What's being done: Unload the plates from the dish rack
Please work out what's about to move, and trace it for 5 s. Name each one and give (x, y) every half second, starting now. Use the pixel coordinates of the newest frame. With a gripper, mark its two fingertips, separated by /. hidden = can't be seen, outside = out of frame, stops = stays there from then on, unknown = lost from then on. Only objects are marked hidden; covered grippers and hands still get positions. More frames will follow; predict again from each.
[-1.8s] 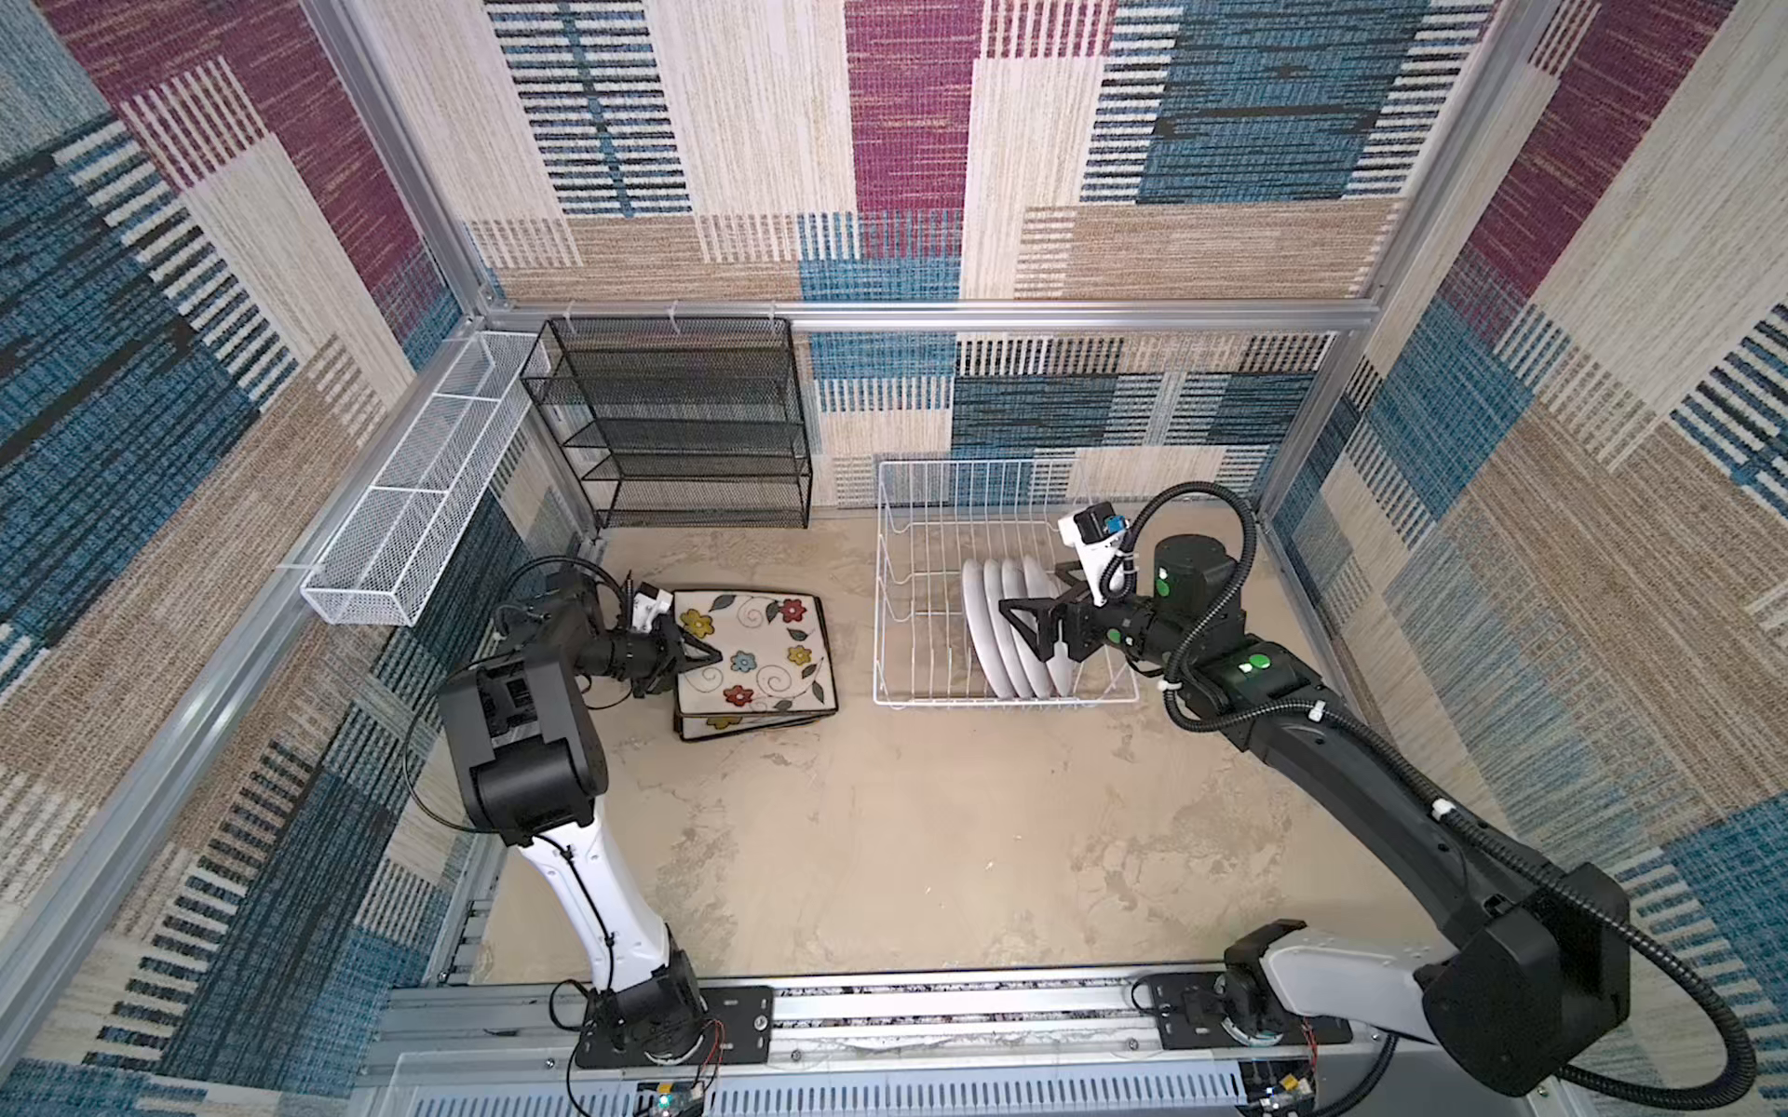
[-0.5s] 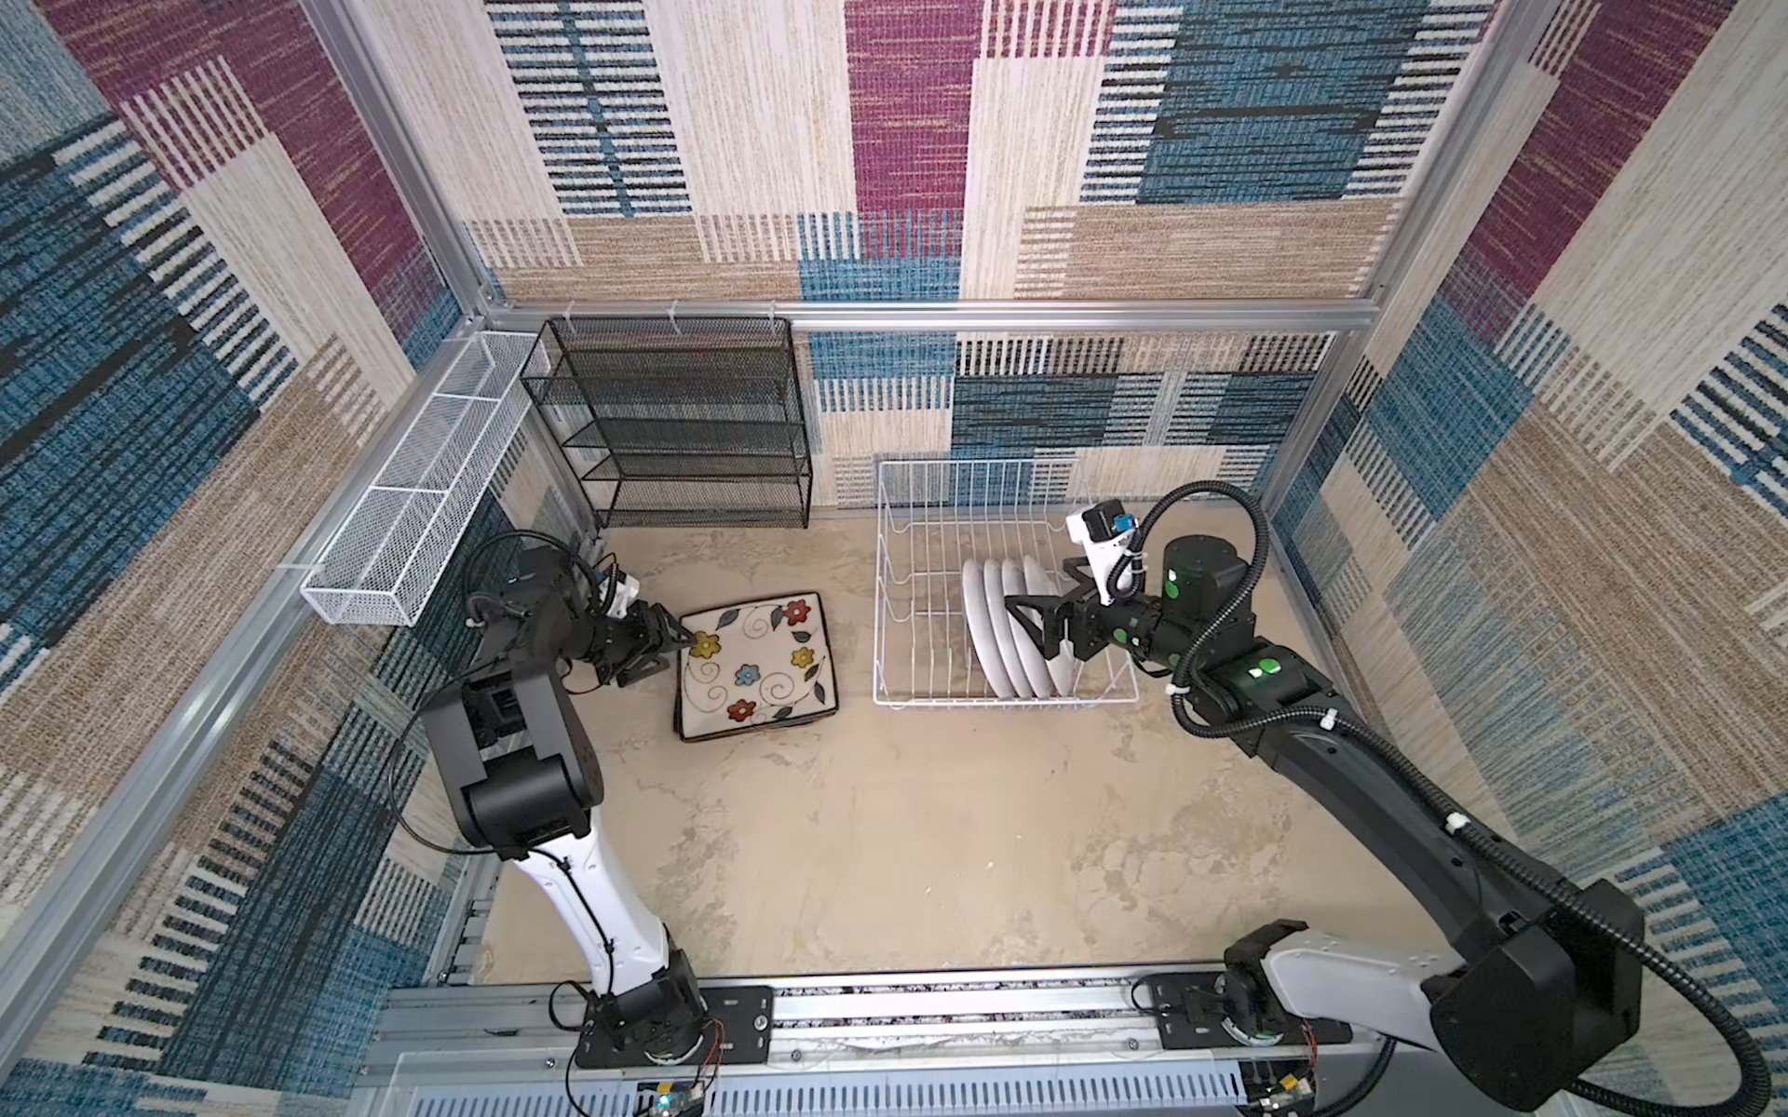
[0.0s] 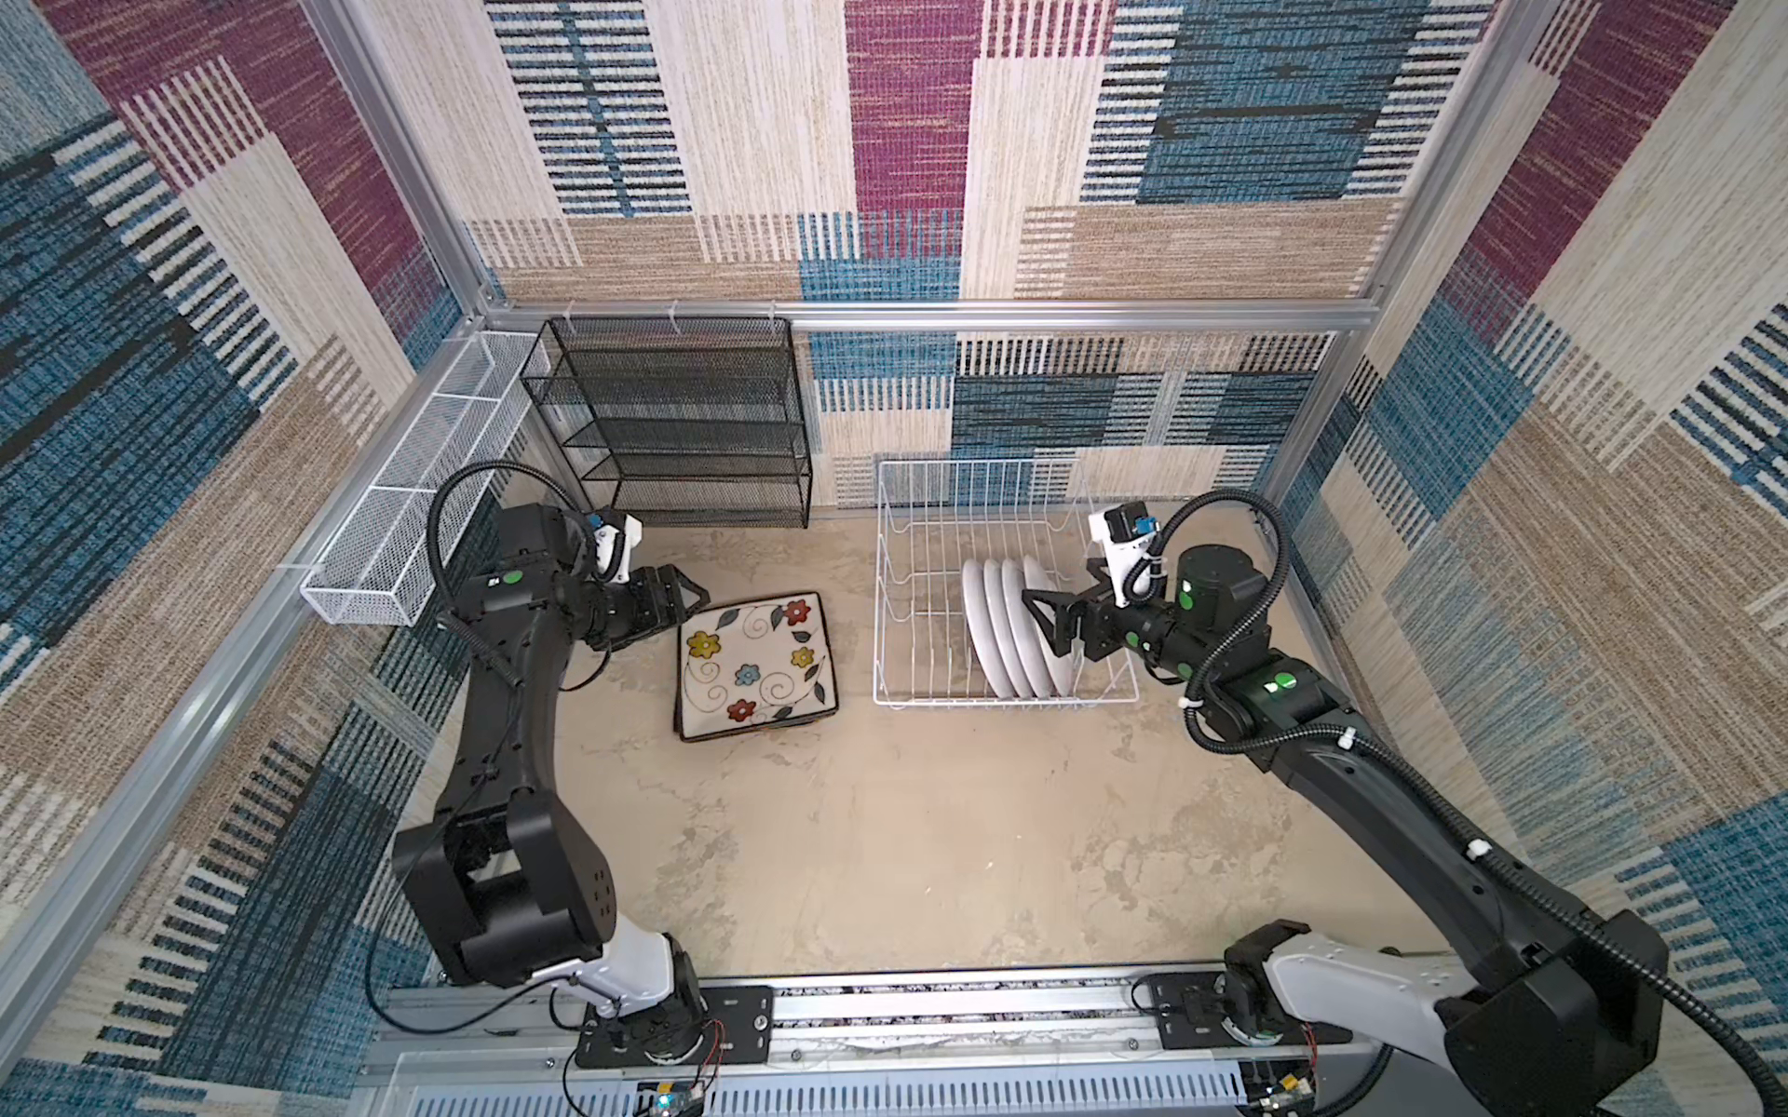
robot's left gripper: (667, 617)/(710, 598) (719, 592)/(783, 585) (816, 613)/(877, 605) (911, 604)/(961, 597) (953, 602)/(983, 596) (966, 610)/(987, 605) (989, 609)/(995, 607) (991, 610)/(996, 608) (1002, 601)/(1007, 600) (994, 596)/(999, 595) (970, 581)/(975, 579)
robot's right gripper: (1024, 594)/(1086, 565) (1047, 586)/(1114, 570) (1047, 608)/(1111, 601) (1052, 620)/(1113, 616) (1063, 618)/(1126, 616) (1063, 618)/(1125, 616) (1066, 614)/(1128, 612) (1069, 612)/(1131, 610) stops

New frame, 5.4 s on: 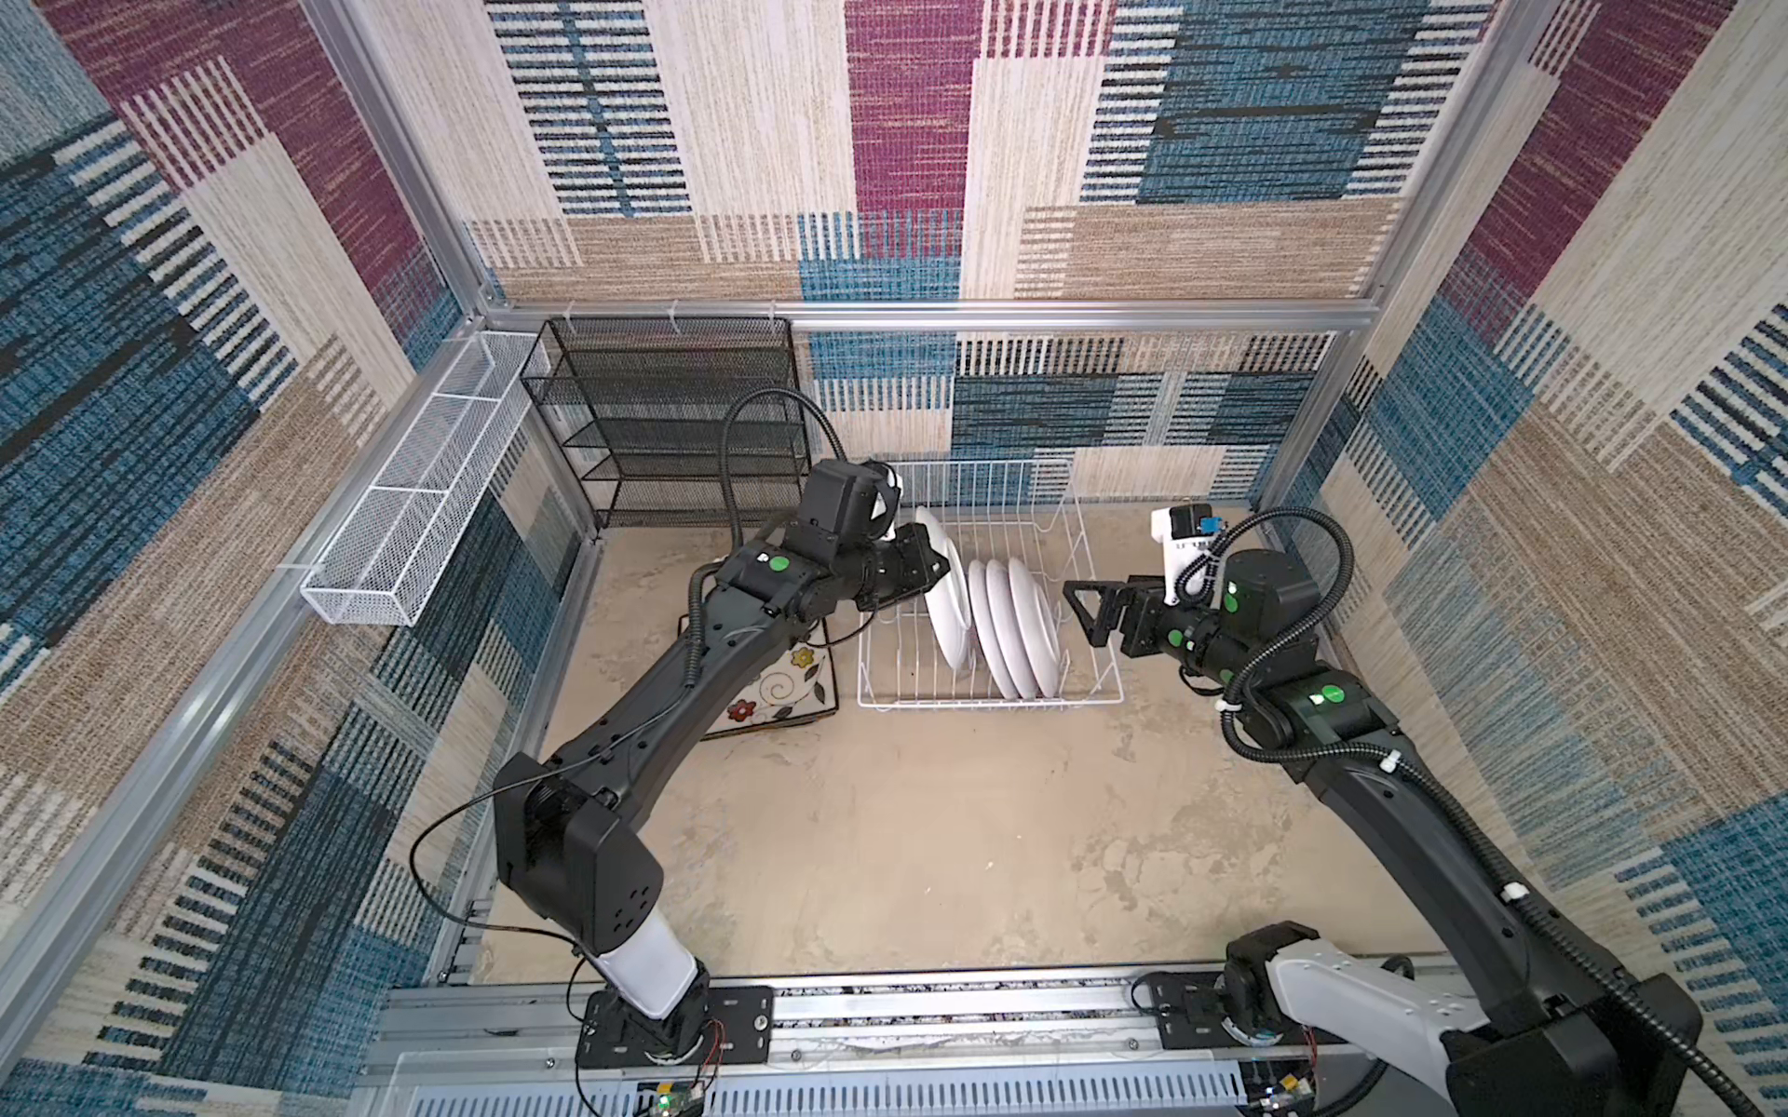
round plate with orange sunburst: (944, 589) (897, 564) (881, 571) (894, 589) (916, 592) (928, 586) (929, 582) (945, 570) (980, 551) (973, 558) (954, 570)
robot's left gripper: (942, 567)/(947, 565) (899, 567)/(905, 568) (873, 607)/(878, 612) (890, 638)/(893, 643) (914, 641)/(915, 647) (924, 638)/(924, 643) (926, 638)/(926, 643) (914, 599)/(932, 658) (866, 585)/(927, 638) (828, 577)/(877, 569) (889, 575)/(917, 564)
robot's right gripper: (1067, 586)/(1127, 582) (1044, 571)/(1093, 575) (1027, 536)/(1064, 549) (996, 545)/(1030, 559) (974, 569)/(1003, 581) (976, 587)/(989, 593) (985, 591)/(988, 594) (1004, 574)/(1007, 576) (1039, 563)/(1042, 565) (1034, 565)/(1037, 567) (1012, 569)/(1015, 571)

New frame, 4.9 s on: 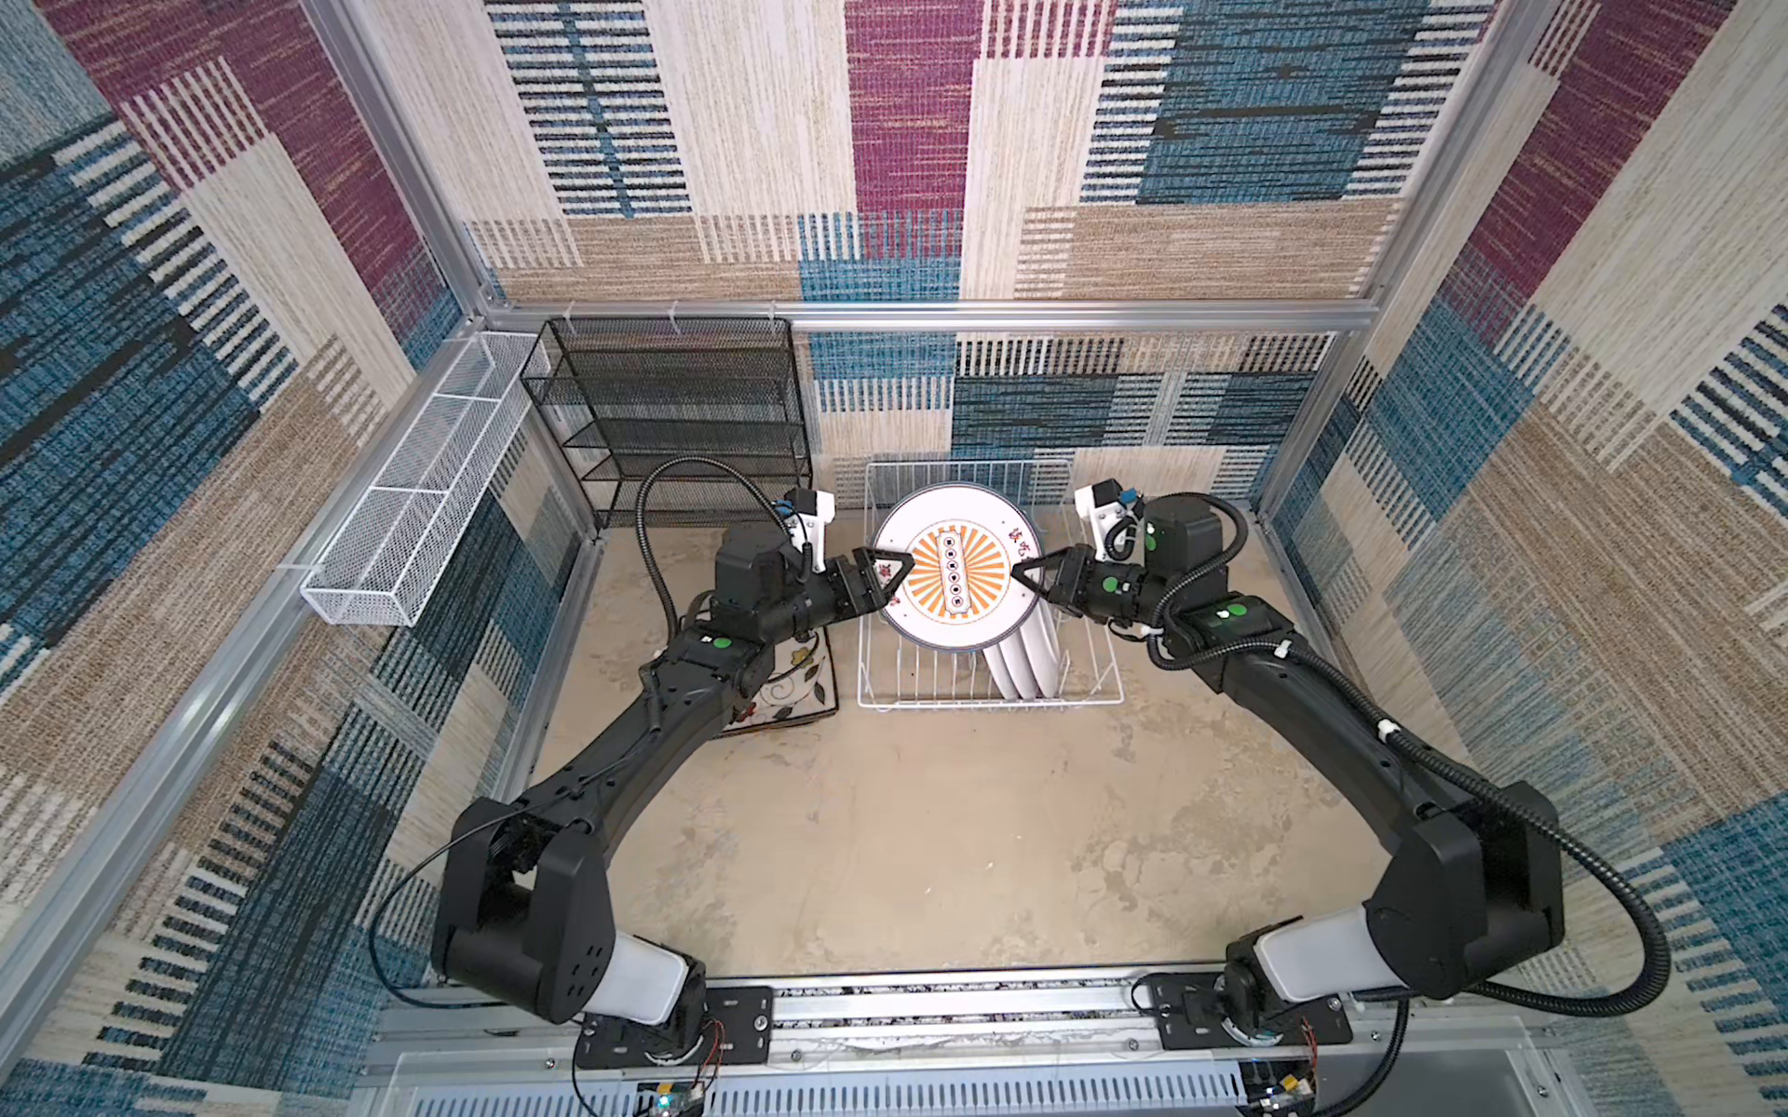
round plate with orange sunburst: (956, 567) (948, 581) (941, 595) (933, 609) (910, 734) (905, 809) (923, 819) stops
robot's left gripper: (877, 573)/(912, 561) (911, 567)/(919, 562) (913, 564)/(916, 561) (885, 600)/(889, 597) (861, 717)/(865, 713) (856, 800)/(862, 797) (881, 802)/(886, 799) (891, 803)/(911, 791) (879, 794)/(915, 775) (835, 802)/(883, 783) (825, 693)/(886, 677)
robot's right gripper: (1015, 569)/(1017, 571) (1008, 573)/(1011, 575) (1008, 574)/(1017, 579) (1037, 558)/(1080, 553) (1054, 635)/(1108, 591) (1046, 702)/(1093, 644) (1050, 715)/(1097, 656) (1049, 713)/(1097, 657) (1053, 708)/(1105, 653) (1053, 706)/(1105, 653) (1060, 680)/(1121, 639)

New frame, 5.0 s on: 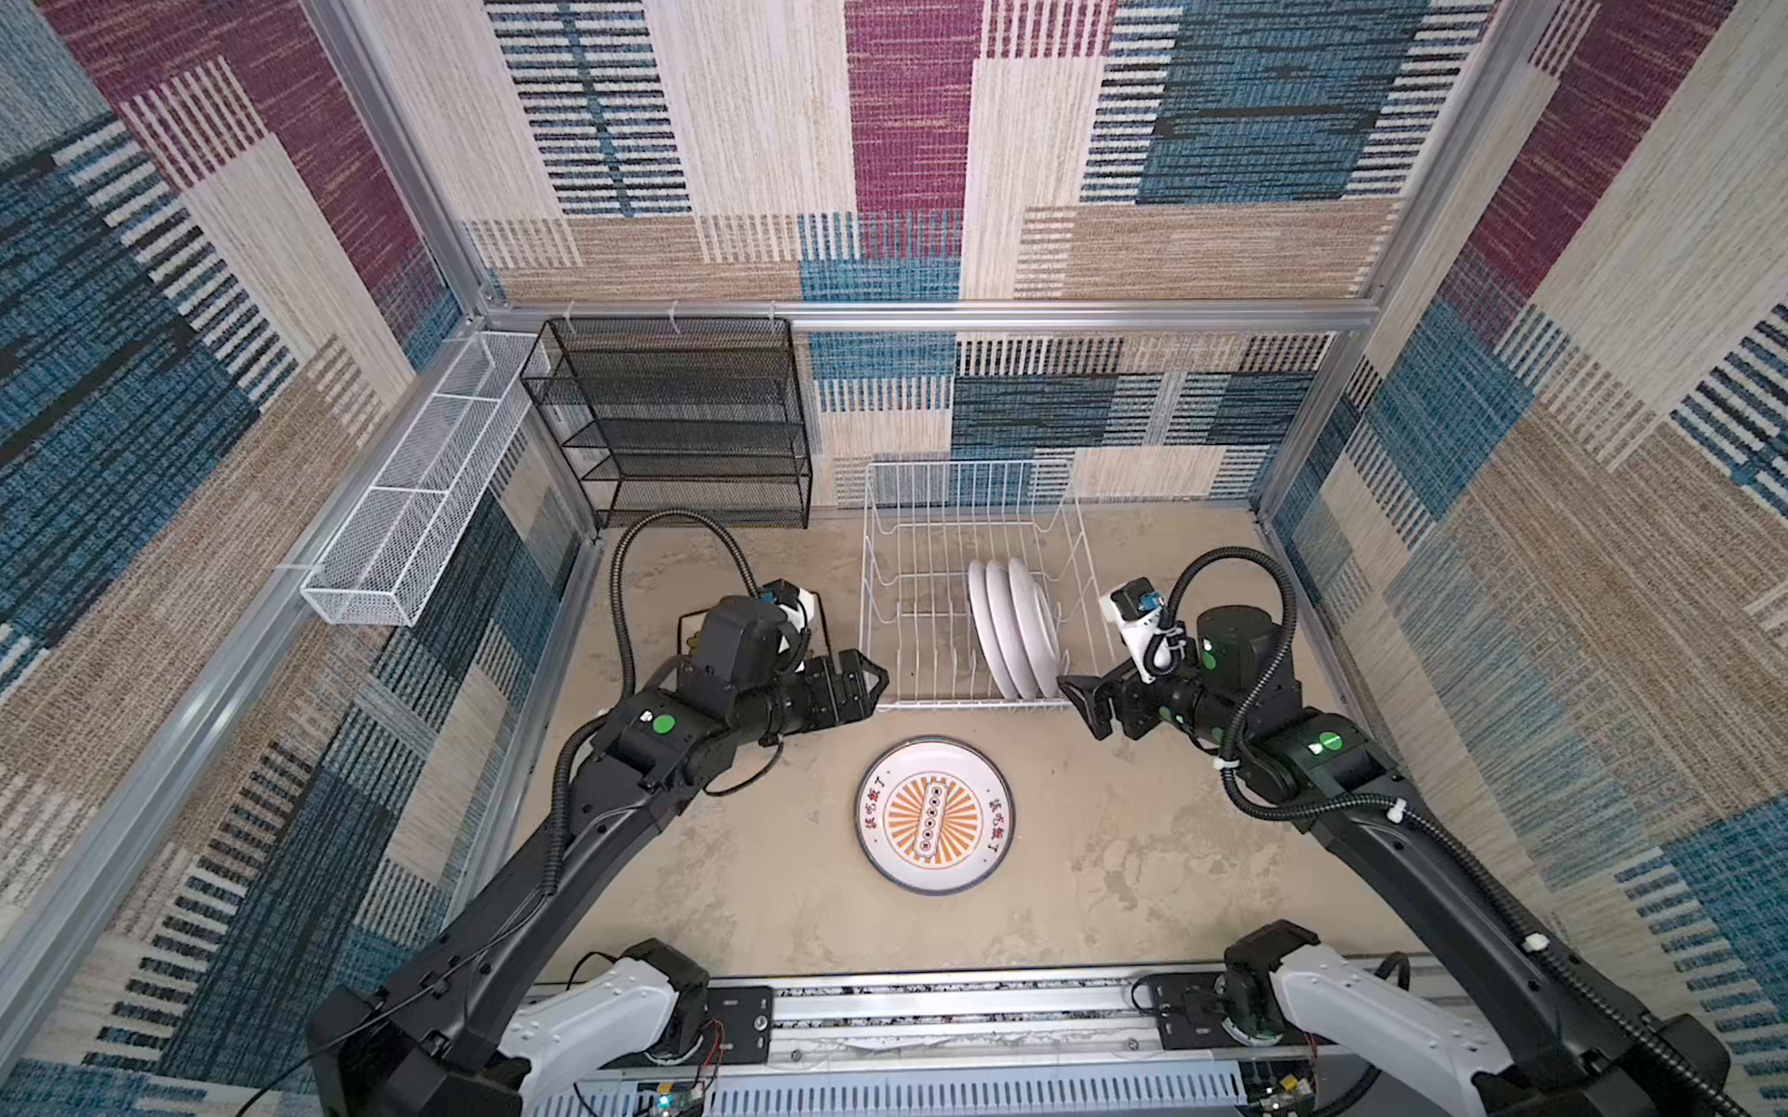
round plate with red characters: (992, 628) (992, 628) (992, 628) (992, 628) (992, 628) (990, 628) (992, 625) (997, 621) (997, 612) (992, 600) (975, 592)
robot's left gripper: (825, 693)/(886, 677) (893, 630)/(950, 620) (943, 608)/(983, 600) (954, 618)/(983, 613) (967, 620)/(990, 615) (984, 622)/(995, 619) (998, 615)/(1003, 614) (1004, 607)/(1008, 605) (1003, 600)/(1007, 598) (998, 589)/(1003, 587) (981, 585)/(986, 583)
robot's right gripper: (1060, 680)/(1121, 639) (1054, 661)/(1118, 636) (1049, 642)/(1113, 621) (1055, 637)/(1122, 617) (1056, 639)/(1122, 619) (1057, 639)/(1124, 619) (1060, 638)/(1127, 618) (1063, 634)/(1131, 612) (1068, 630)/(1136, 608) (1073, 622)/(1143, 600) (1072, 616)/(1141, 596)

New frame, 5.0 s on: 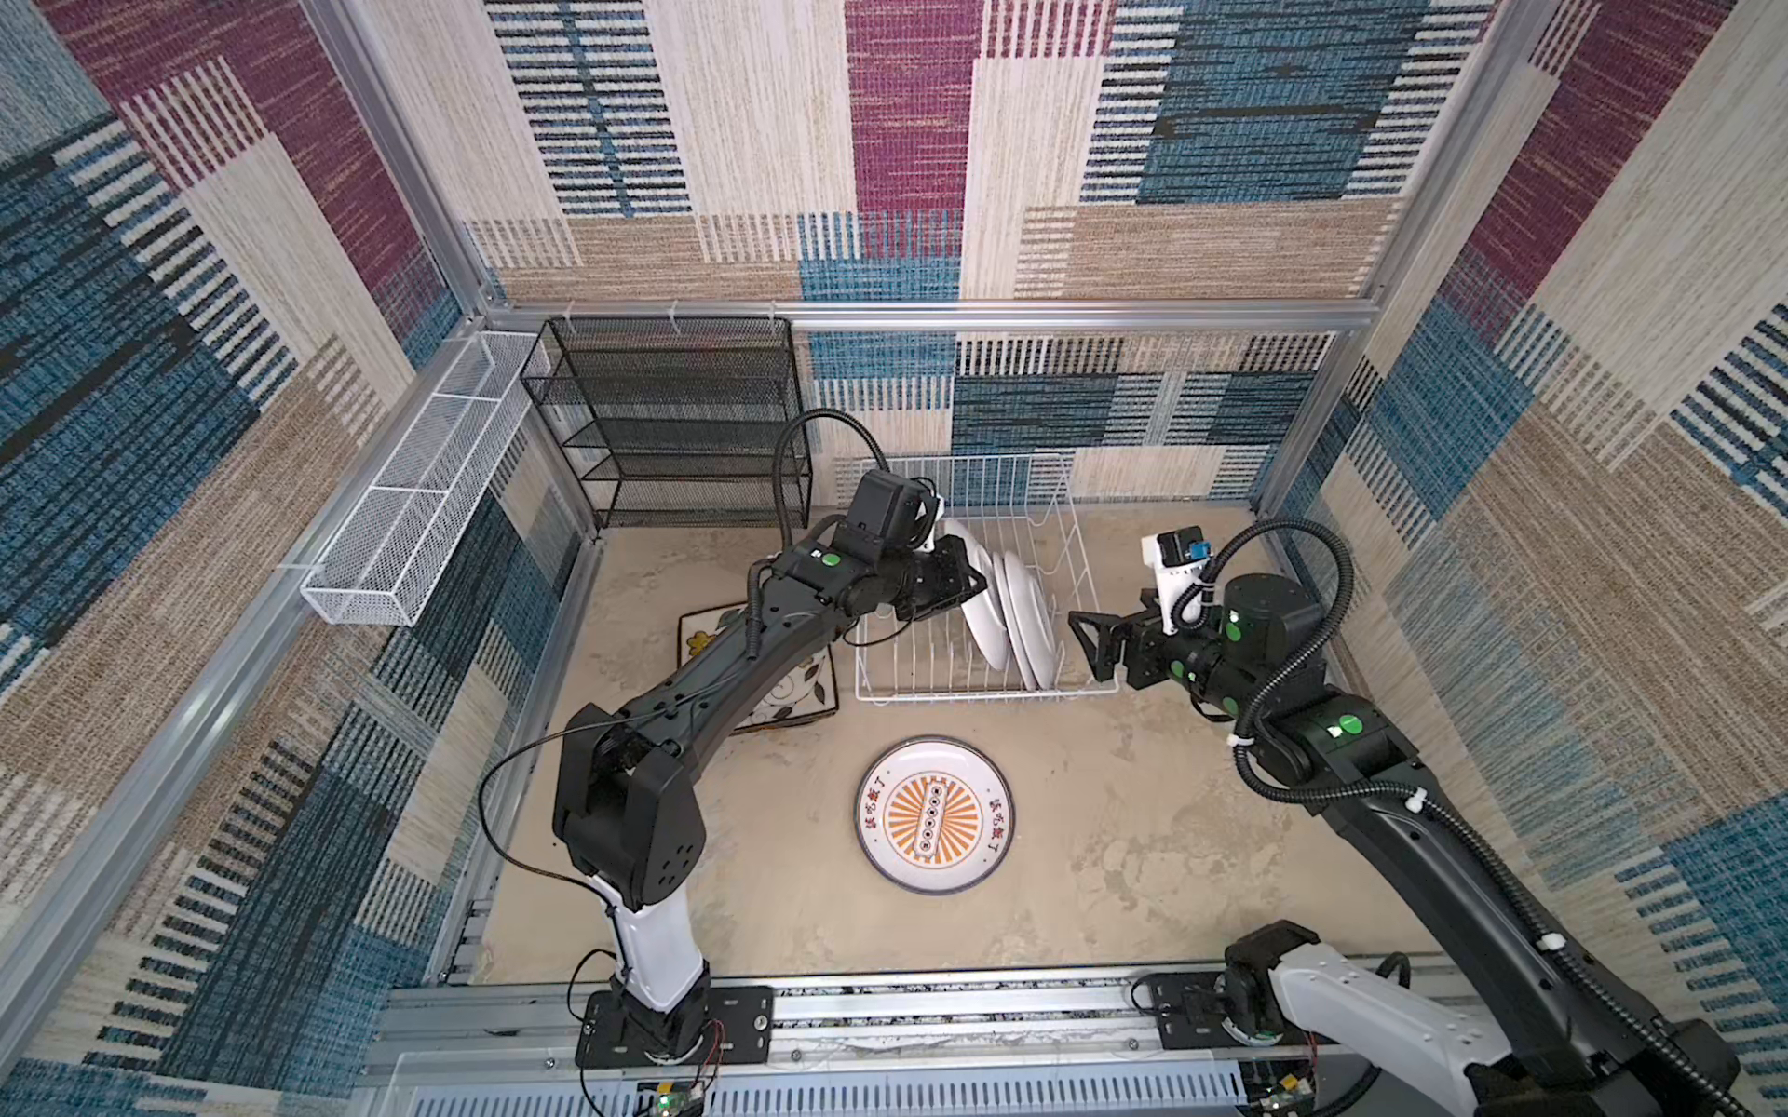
round plate with red characters: (975, 592) (951, 573) (904, 550) (883, 547) (900, 578) (919, 586) (939, 594) (950, 598) (957, 594) (978, 576) (987, 571)
robot's left gripper: (981, 585)/(986, 583) (960, 574)/(965, 571) (909, 553)/(915, 551) (887, 571)/(893, 572) (892, 627)/(896, 633) (907, 636)/(909, 642) (921, 641)/(920, 647) (928, 643)/(928, 648) (928, 627)/(929, 651) (901, 607)/(936, 665) (795, 578)/(864, 593)
robot's right gripper: (1072, 616)/(1141, 596) (1065, 614)/(1132, 595) (1048, 594)/(1106, 584) (1032, 569)/(1078, 567) (1016, 543)/(1056, 545) (995, 554)/(1026, 563) (991, 583)/(1012, 591) (993, 600)/(1001, 604) (999, 594)/(1003, 597) (1030, 571)/(1034, 574) (1037, 569)/(1041, 572)

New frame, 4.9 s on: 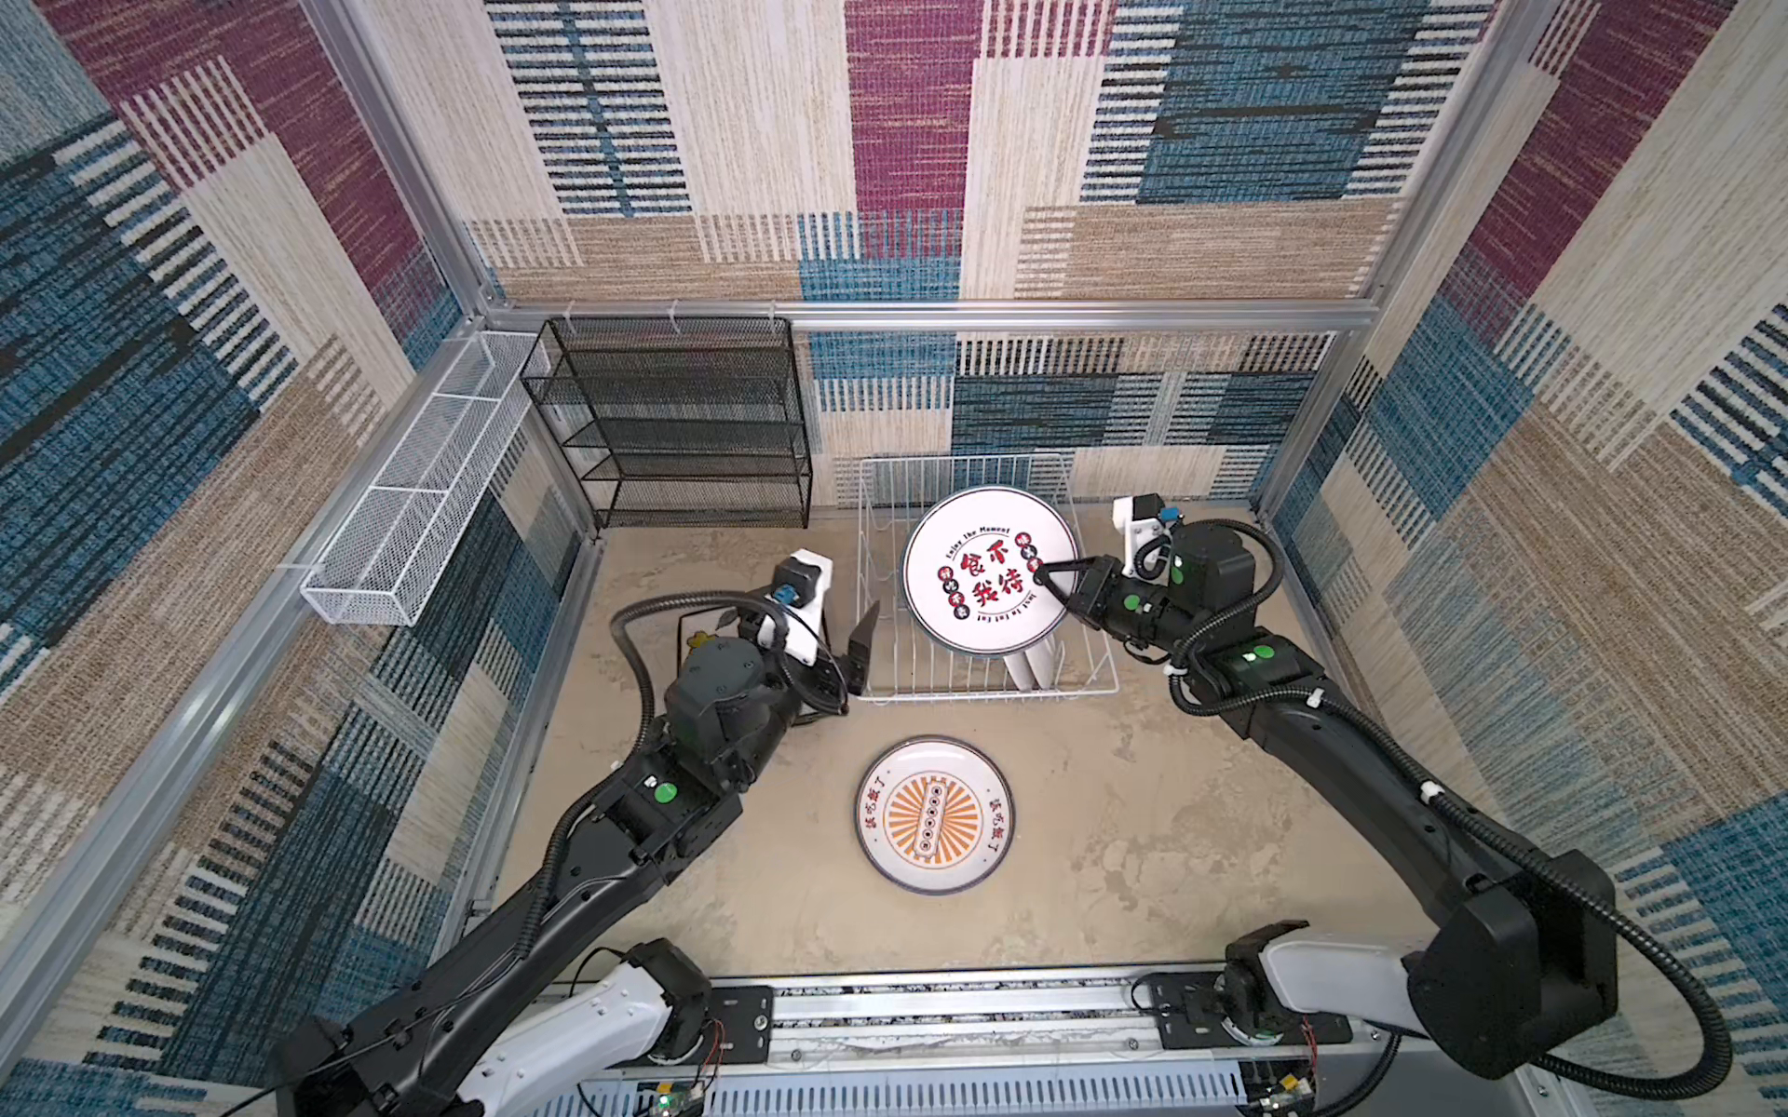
round plate with red characters: (989, 570) (978, 578) (969, 585) (960, 591) (950, 599) (927, 641) (889, 733) (886, 801) (905, 813) stops
robot's left gripper: (805, 578)/(878, 606) (843, 580)/(889, 569) (907, 591)/(928, 578) (919, 589)/(922, 587) (910, 593)/(913, 590) (874, 632)/(878, 630) (833, 740)/(837, 737) (835, 804)/(839, 801) (858, 813)/(863, 810) (873, 805)/(883, 799) (865, 801)/(890, 788)
robot's right gripper: (1039, 570)/(1042, 572) (1029, 575)/(1032, 577) (1015, 581)/(1018, 583) (1012, 582)/(1015, 584) (1012, 546)/(1042, 555) (1041, 602)/(1094, 566) (1043, 699)/(1086, 631) (1041, 740)/(1075, 665) (1036, 741)/(1069, 668) stops

